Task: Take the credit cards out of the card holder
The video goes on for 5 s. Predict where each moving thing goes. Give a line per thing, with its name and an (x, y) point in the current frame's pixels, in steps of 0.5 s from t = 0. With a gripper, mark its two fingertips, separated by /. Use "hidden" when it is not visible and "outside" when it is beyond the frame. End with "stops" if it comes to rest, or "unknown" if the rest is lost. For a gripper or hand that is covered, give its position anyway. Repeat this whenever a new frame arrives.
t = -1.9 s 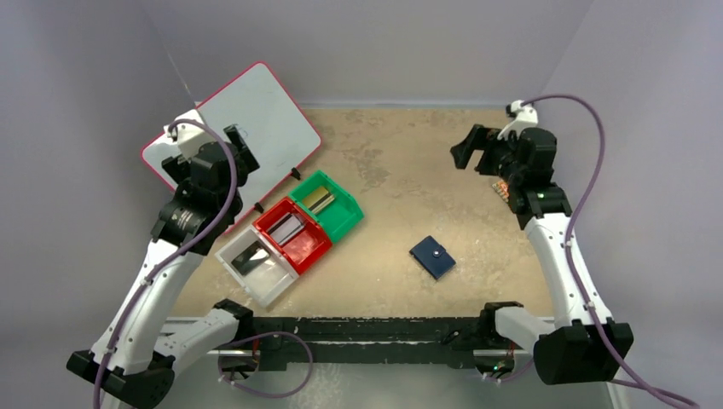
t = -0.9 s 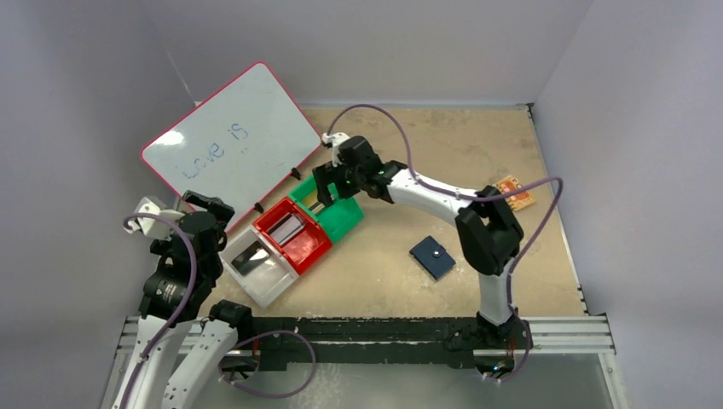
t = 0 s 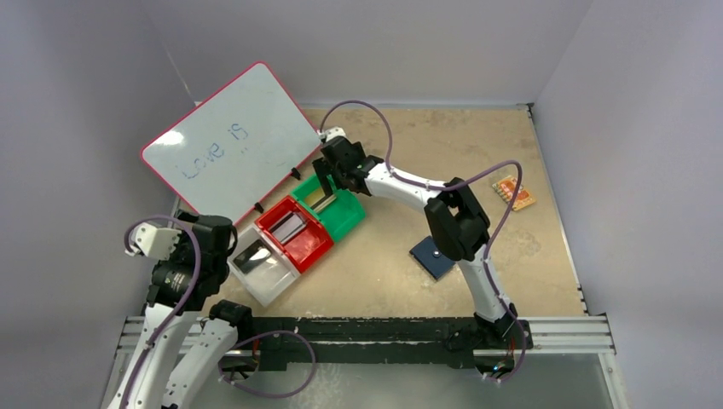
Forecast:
white, red and green bin tray: (296, 236) (323, 223) (355, 211) (371, 208) (376, 204) (382, 196) (387, 189) stops
navy blue card holder: (433, 258) (433, 258) (433, 258) (433, 258) (433, 258) (433, 258) (433, 258) (432, 258) (432, 258) (399, 271) (388, 276)
robot's left gripper: (190, 255)/(205, 219) (205, 251)/(219, 218) (244, 236)/(266, 210) (288, 228)/(311, 209) (309, 222)/(331, 208) (317, 211)/(339, 197) (321, 196)/(344, 183) (296, 184)/(323, 169) (277, 210)/(304, 195) (282, 227)/(308, 213) (285, 230)/(309, 214)
robot's right gripper: (332, 183)/(359, 171) (371, 181)/(399, 173) (411, 180)/(441, 177) (430, 183)/(460, 185) (430, 180)/(459, 184) (418, 187)/(443, 193) (420, 174)/(445, 181) (445, 170)/(473, 178) (424, 241)/(446, 251) (384, 265)/(405, 266) (390, 250)/(414, 254)

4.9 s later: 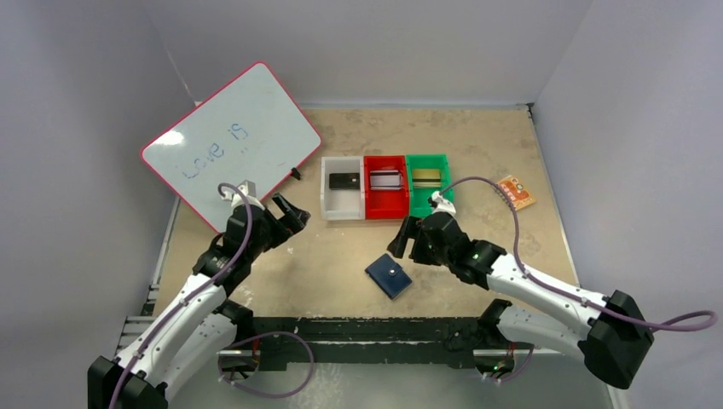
navy blue card holder: (389, 276) (376, 278) (351, 282) (353, 277) (353, 273) (350, 274) (347, 274) (345, 273) (348, 273) (353, 273) (365, 273)
robot's left gripper: (283, 230)/(308, 214) (307, 251)/(326, 238) (314, 264)/(330, 256) (322, 275)/(339, 271) (337, 267)/(347, 265) (330, 266)/(342, 265) (320, 262)/(332, 260) (288, 254)/(300, 248) (278, 256)/(291, 249) (281, 256)/(294, 249) (285, 256)/(298, 249)
robot's right gripper: (389, 247)/(414, 251) (366, 279)/(385, 278) (354, 278)/(365, 277) (355, 275)/(363, 276) (365, 277)/(368, 278) (370, 254)/(385, 256) (357, 266)/(376, 264) (347, 268)/(364, 262) (347, 267)/(358, 263) (358, 265)/(361, 264) (371, 266)/(375, 265)

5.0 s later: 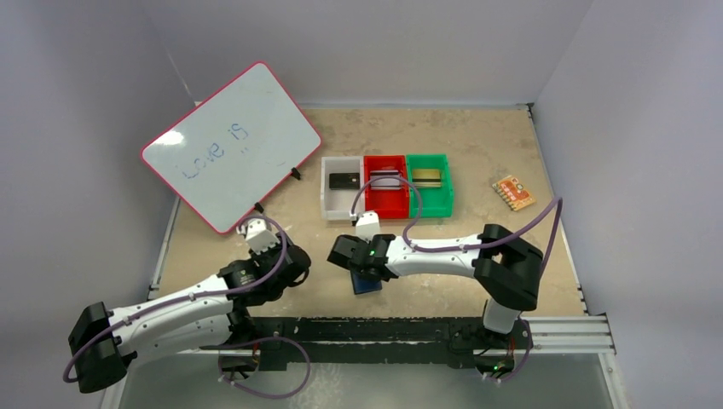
navy blue card holder: (365, 273) (371, 273) (371, 273) (373, 272) (375, 271) (374, 271) hidden hidden hidden (383, 266) (379, 265)
robot's left gripper: (285, 256)/(298, 249) (287, 256)/(300, 249) (294, 254)/(310, 248) (344, 250)/(364, 250) (366, 258)/(386, 262) (367, 263)/(389, 268) (365, 262)/(387, 270) (366, 264)/(389, 272) (361, 266)/(384, 274) (346, 251)/(369, 255) (341, 253)/(359, 256)
robot's right gripper: (371, 266)/(375, 265) (381, 266)/(382, 265) (394, 266)/(394, 266) (406, 265)/(406, 265) (403, 268)/(405, 269) (400, 268)/(400, 268) (402, 269)/(402, 269) (405, 269)/(405, 269) (408, 270)/(408, 270) (413, 269)/(413, 269) (413, 268)/(413, 268)

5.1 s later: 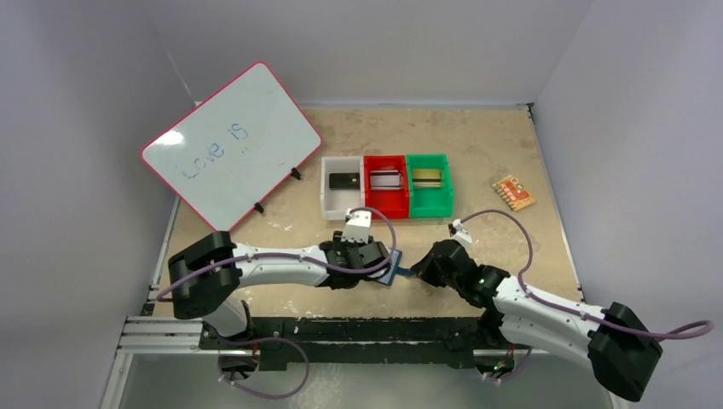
navy blue card holder: (378, 264) (373, 259) (374, 265) (378, 271) (378, 273) (376, 274) (374, 274) (371, 276) (369, 277) (367, 276) (365, 273)
robot's left gripper: (344, 255)/(359, 257) (355, 255)/(356, 255) (348, 274)/(349, 274) (361, 279)/(362, 279) (358, 276)/(359, 276) (356, 277)/(357, 277) (352, 278)/(355, 278) (337, 273)/(345, 271) (331, 269)/(346, 267) (325, 272)/(341, 270) (333, 263)/(336, 263)
robot's right gripper: (413, 268)/(413, 268) (411, 262)/(412, 262) (413, 263)/(413, 263) (414, 254)/(419, 256) (392, 247)/(398, 249) (382, 259)/(391, 261) (370, 259)/(378, 260) (359, 258)/(369, 259) (345, 253)/(355, 255) (346, 252)/(357, 255) (351, 251)/(363, 254)

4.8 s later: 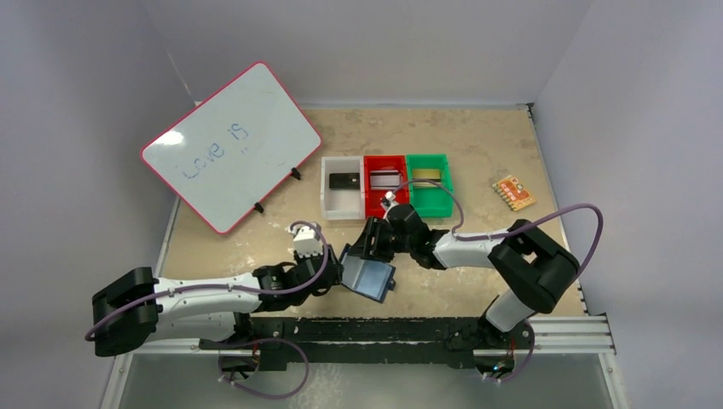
robot's right gripper: (349, 252)/(360, 255) (349, 253)/(361, 255) (369, 266)/(382, 269) (364, 266)/(378, 269) (368, 265)/(383, 267) (370, 264)/(385, 267) (367, 264)/(381, 266) (370, 266)/(384, 268) (365, 266)/(378, 268) (351, 265)/(365, 266) (336, 257)/(348, 258)

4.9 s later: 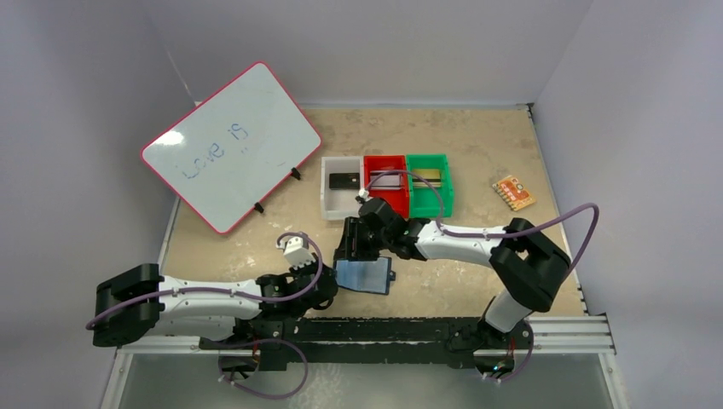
robot's right gripper: (335, 258)/(348, 258) (356, 255)/(371, 257) (370, 268)/(385, 269) (369, 265)/(380, 266) (365, 261)/(375, 262) (359, 261)/(370, 261) (367, 263)/(380, 263) (355, 260)/(370, 260) (367, 268)/(384, 268) (365, 267)/(381, 268) (370, 270)/(387, 270)

